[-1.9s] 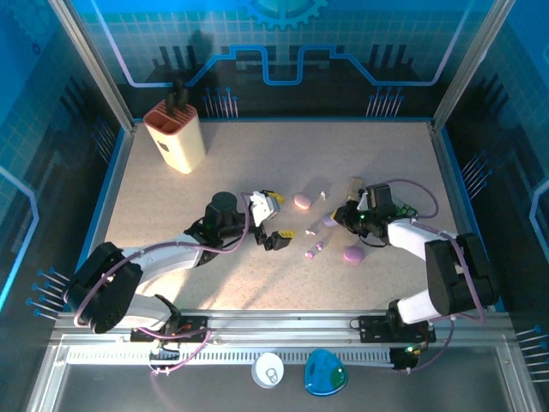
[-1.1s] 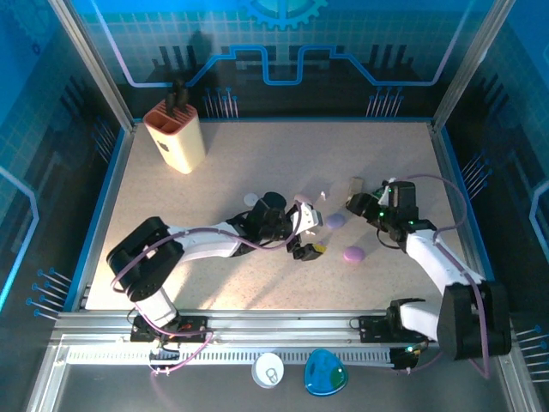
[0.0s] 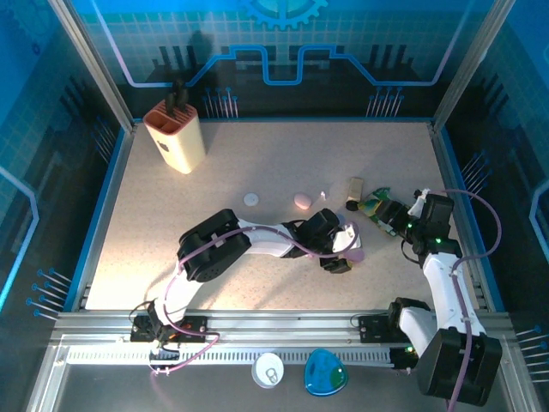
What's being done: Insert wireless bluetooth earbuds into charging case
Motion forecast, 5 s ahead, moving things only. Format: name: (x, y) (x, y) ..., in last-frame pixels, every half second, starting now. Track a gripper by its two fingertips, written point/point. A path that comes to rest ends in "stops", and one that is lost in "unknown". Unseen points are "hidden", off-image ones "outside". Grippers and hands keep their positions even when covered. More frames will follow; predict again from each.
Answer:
purple earbud charging case: (353, 255) (354, 253) (343, 249) (326, 239) (309, 229) (309, 219) (312, 210) stops
robot's left gripper: (350, 243)/(352, 265) (354, 248)/(356, 259) (343, 246)/(344, 257) (311, 227)/(314, 238) (306, 220)/(309, 231) (305, 216)/(309, 231) (302, 203)/(310, 223) (312, 198)/(318, 220) (314, 200)/(318, 214) (315, 203)/(318, 215) (315, 208)/(317, 220)
robot's right gripper: (384, 206)/(399, 219) (384, 208)/(398, 220) (375, 209)/(388, 221) (335, 211)/(345, 219) (311, 217)/(319, 224) (313, 217)/(316, 220) (321, 206)/(321, 209) (322, 198)/(321, 202) (321, 199)/(320, 204) (322, 200)/(320, 206) (330, 192)/(335, 199)

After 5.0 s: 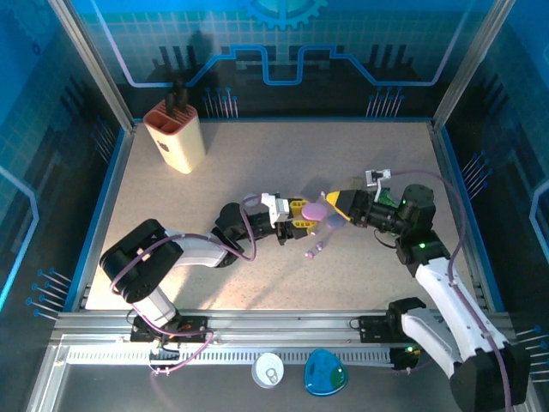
purple earbud charging case: (314, 211) (312, 212) (311, 213) (307, 215) (308, 213) (298, 206) (290, 205) (287, 205) (285, 205) stops
robot's left gripper: (315, 208)/(317, 219) (312, 211)/(315, 223) (311, 210)/(314, 221) (309, 213)/(312, 224) (309, 213)/(311, 224) (298, 207)/(301, 218) (289, 205)/(293, 216) (287, 204)/(291, 215) stops
robot's right gripper: (330, 193)/(333, 201) (315, 219)/(333, 204) (316, 214)/(337, 199) (316, 205)/(337, 191) (323, 200)/(345, 187) (342, 211)/(361, 215) (322, 236)/(337, 243) (316, 238)/(329, 243) (310, 233)/(321, 237) (313, 232)/(326, 236) (313, 239)/(326, 244)

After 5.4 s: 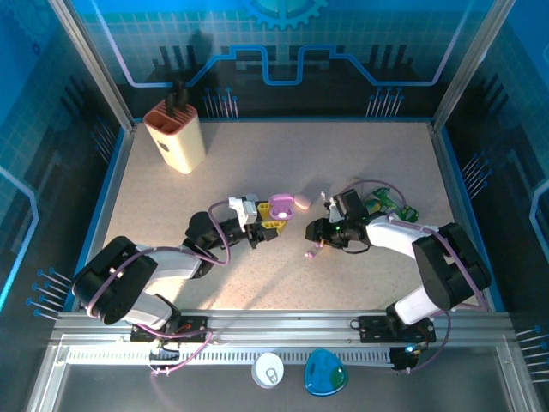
purple earbud charging case: (281, 208) (269, 200) (250, 189) (250, 191) (250, 191) (250, 191) (250, 192) (257, 196) (264, 202) (272, 207) (273, 209)
robot's left gripper: (282, 207)/(286, 218) (270, 200)/(275, 211) (252, 190)/(258, 199) (251, 192)/(257, 201) (251, 193)/(257, 202) (251, 193)/(257, 202) (251, 193)/(257, 202) (257, 199)/(262, 208) (270, 204)/(274, 213) (274, 207)/(277, 217) (275, 211)/(278, 221)
robot's right gripper: (308, 234)/(321, 239) (312, 230)/(328, 229) (314, 239)/(328, 231) (315, 240)/(325, 232) (317, 241)/(325, 234) (318, 243)/(326, 236) (320, 242)/(324, 238) (324, 236)/(329, 235) (321, 233)/(327, 233) (301, 216)/(306, 214) (286, 213)/(291, 211)

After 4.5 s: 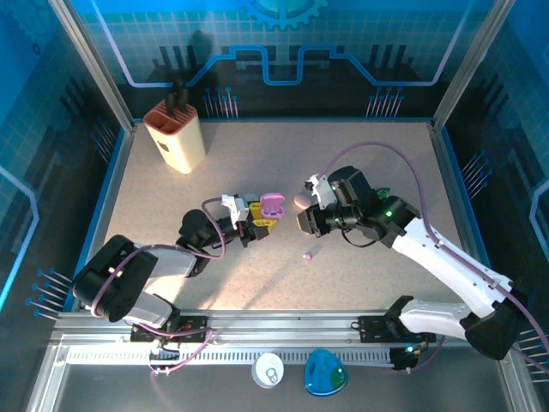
purple earbud charging case: (272, 207) (273, 209) (274, 211) (274, 211) (274, 211) (273, 208) (270, 204) (270, 204) (269, 204) (266, 201) (263, 199)
robot's left gripper: (274, 208)/(277, 217) (275, 211)/(278, 221) (276, 212)/(278, 222) (276, 211)/(278, 222) (275, 211)/(278, 221) (275, 209)/(278, 219) (271, 204)/(274, 215) (270, 204)/(274, 214) (270, 204)/(274, 215) (268, 202)/(272, 212) (265, 199)/(269, 209)
robot's right gripper: (300, 216)/(305, 214) (286, 213)/(291, 211) (279, 209)/(284, 207) (280, 210)/(285, 208) (279, 212)/(287, 208) (294, 210)/(307, 205) (311, 241)/(323, 244) (296, 256)/(307, 260) (301, 242)/(313, 245) (304, 239)/(317, 241) (302, 246)/(318, 241)

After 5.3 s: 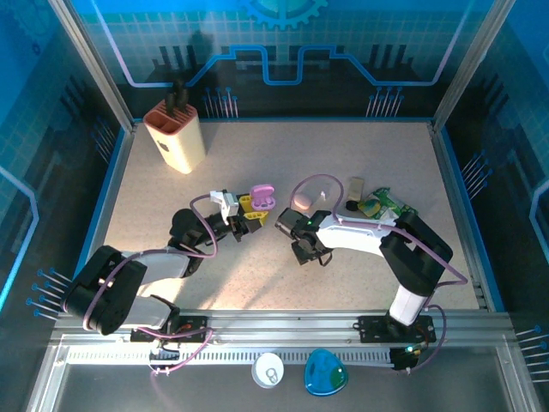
purple earbud charging case: (262, 198) (260, 196) (251, 190) (243, 185) (243, 185) (243, 185) (247, 186) (253, 189) (267, 191) (284, 194) (289, 197)
purple wireless earbud: (269, 201) (266, 199) (257, 193) (249, 187) (249, 188) (249, 188) (253, 190) (259, 192) (273, 194) (287, 196) hidden
robot's left gripper: (264, 199)/(268, 208) (263, 198)/(267, 208) (250, 190)/(256, 199) (244, 187)/(250, 195) (244, 187)/(250, 195) (244, 187)/(250, 195) (245, 187)/(250, 195) (250, 191)/(255, 199) (268, 192)/(273, 200) (285, 196)/(290, 205) (290, 200)/(294, 209)
robot's right gripper: (306, 252)/(322, 245) (312, 254)/(328, 246) (306, 253)/(322, 246) (308, 246)/(320, 240) (309, 249)/(320, 243) (313, 250)/(322, 246) (316, 249)/(320, 247) (311, 234)/(317, 232) (305, 206)/(311, 205) (289, 201)/(294, 200) (287, 197)/(292, 195)

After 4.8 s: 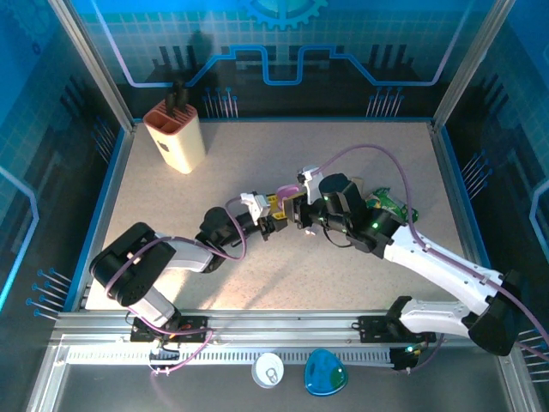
purple earbud charging case: (289, 197) (290, 197) (289, 197) (288, 197) (287, 201) (287, 202) (288, 199) (297, 204) (321, 217) (346, 246) (350, 246)
robot's left gripper: (289, 199)/(293, 208) (290, 199)/(295, 208) (289, 198)/(295, 207) (288, 197)/(293, 206) (287, 201)/(292, 210) (286, 199)/(292, 209) (289, 197)/(294, 207) (288, 195)/(294, 207) (282, 191)/(296, 221) (273, 195)/(290, 222) (254, 191)/(279, 207)
robot's right gripper: (286, 198)/(291, 197) (285, 197)/(290, 195) (283, 198)/(292, 196) (294, 182)/(306, 179) (288, 181)/(299, 179) (299, 188)/(317, 188) (289, 198)/(296, 204) (292, 198)/(294, 200) (326, 214)/(330, 218) (348, 243)/(353, 247) (354, 228)/(369, 236)

